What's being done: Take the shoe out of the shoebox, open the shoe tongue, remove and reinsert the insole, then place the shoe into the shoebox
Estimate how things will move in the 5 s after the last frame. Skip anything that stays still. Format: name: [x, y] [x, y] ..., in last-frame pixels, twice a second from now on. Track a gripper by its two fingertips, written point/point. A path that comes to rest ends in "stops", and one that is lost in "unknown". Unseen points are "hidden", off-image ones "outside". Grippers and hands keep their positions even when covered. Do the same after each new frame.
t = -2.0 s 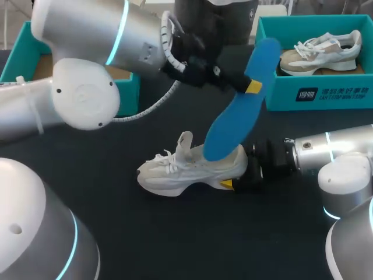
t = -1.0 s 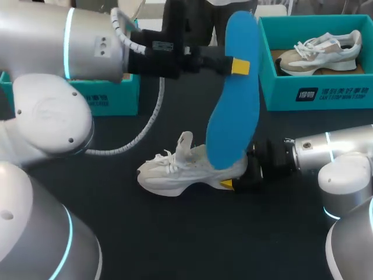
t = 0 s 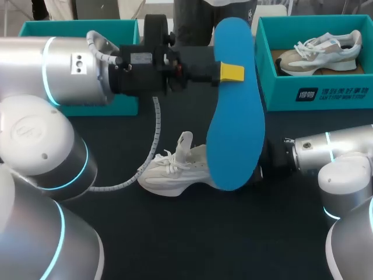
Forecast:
blue and black insole: [235, 108] [231, 115] [229, 117] stops
robot's left gripper: [243, 77]/[243, 76] [240, 87]/[241, 86] [237, 87]/[238, 86] stops
robot's right gripper: [221, 185]/[221, 163] [221, 185]/[221, 163] [221, 185]/[221, 163] [221, 185]/[221, 163] [225, 181]/[227, 155] [231, 175]/[234, 151] [235, 172]/[240, 147] [237, 166]/[237, 139] [240, 157]/[237, 130] [232, 162]/[230, 134] [228, 161]/[226, 134]

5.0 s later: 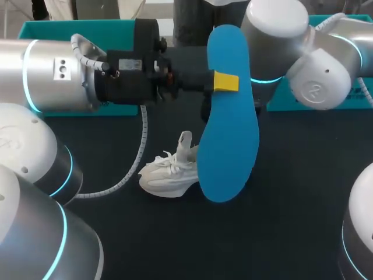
white sneaker: [194, 169] [194, 169] [194, 169] [192, 165] [187, 157] [188, 149] [193, 143] [193, 152] [193, 160] [194, 164] [194, 164]
robot's right gripper: [228, 161]/[226, 134] [216, 160]/[214, 134] [208, 160]/[207, 148] [211, 160]/[211, 159] [206, 159]/[206, 159] [205, 153]/[206, 153] [205, 157]/[206, 157] [204, 169]/[205, 169] [203, 176]/[209, 176] [196, 167]/[225, 167] [193, 155]/[224, 159]

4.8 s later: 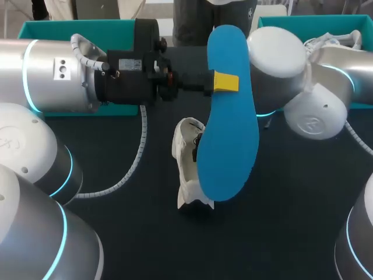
blue and black insole: [228, 117] [228, 117] [228, 117] [228, 117] [228, 117] [228, 117] [226, 112] [203, 106] [190, 98] [180, 98] [176, 110]
robot's left gripper: [238, 87]/[238, 86] [238, 87]/[238, 86] [238, 87]/[238, 86] [238, 87]/[238, 86] [238, 87]/[238, 86] [238, 87]/[238, 86] [237, 87]/[237, 86] [209, 97]/[209, 97] [190, 96]/[189, 97] [183, 100]/[183, 102] [178, 115]/[178, 118]
robot's right gripper: [199, 167]/[230, 167] [197, 141]/[227, 149] [223, 126]/[247, 137] [240, 103]/[251, 125] [239, 102]/[244, 124] [226, 93]/[229, 116] stops

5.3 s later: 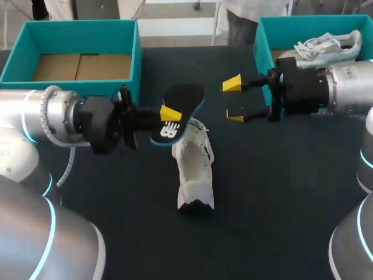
blue and black insole: [178, 114] [189, 113] [199, 112] [208, 111] [211, 112] [212, 117] [209, 118] [208, 118] [208, 120] stops
robot's left gripper: [181, 121]/[181, 123] [190, 120]/[190, 122] [209, 128]/[209, 129] [210, 127]/[210, 128] [192, 115]/[191, 130] [191, 86]/[178, 110] [204, 87]/[177, 108] [215, 79]/[182, 97] [219, 68]/[182, 78] [223, 69]/[183, 71] [234, 53]/[190, 54]
robot's right gripper: [223, 92]/[226, 115] [211, 88]/[214, 113] [202, 96]/[203, 108] [201, 105]/[201, 106] [206, 106]/[206, 108] [206, 113]/[206, 115] [203, 112]/[203, 113] [202, 112]/[203, 114] [203, 115]/[203, 116] stops

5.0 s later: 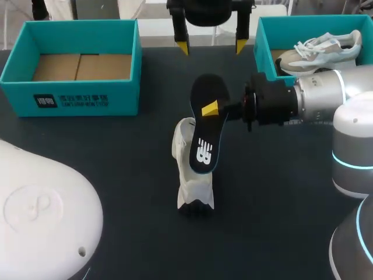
blue and black insole: [207, 123] [207, 123] [210, 123] [211, 122] [208, 120] [205, 118] [202, 115] [200, 113] [199, 114] [197, 116] [189, 115]
robot's left gripper: [234, 53]/[190, 54] [232, 50]/[187, 53] [223, 52]/[181, 61] [196, 63]/[162, 79] [176, 62]/[156, 88] [170, 63]/[159, 91] [183, 82]/[177, 107] [196, 91]/[194, 103] [209, 91]/[207, 100] [210, 97]/[209, 99] [201, 100]/[201, 102]
robot's right gripper: [202, 116]/[202, 118] [201, 118]/[202, 119] [204, 118]/[205, 119] [209, 115]/[209, 116] [209, 116]/[209, 117] [204, 111]/[204, 112] [197, 106]/[197, 107] [195, 105]/[195, 106] [193, 106]/[193, 107] [194, 107]/[194, 109] [207, 105]/[211, 118]

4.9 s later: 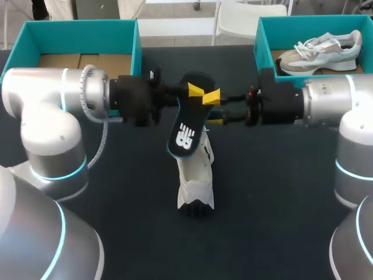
blue and black insole: [191, 114] [179, 118] [174, 120] [174, 120] [170, 143] [161, 165] [169, 181] [174, 182] [178, 182] [182, 181] [188, 178]
robot's left gripper: [203, 97]/[203, 99] [192, 109]/[192, 112] [192, 109]/[191, 112] [192, 109]/[191, 112] [190, 132]/[189, 135] [180, 153]/[180, 156] [185, 169]/[185, 171] [190, 170]/[190, 172] [190, 168]/[190, 171] [195, 171]/[195, 173] [200, 170]/[200, 172]
robot's right gripper: [203, 105]/[205, 118] [212, 107]/[222, 111] [218, 117]/[229, 112] [224, 128]/[233, 106] [225, 155]/[230, 126] [219, 153]/[224, 124] [223, 170]/[224, 138] [216, 174]/[213, 143] [212, 175]/[209, 145] stops

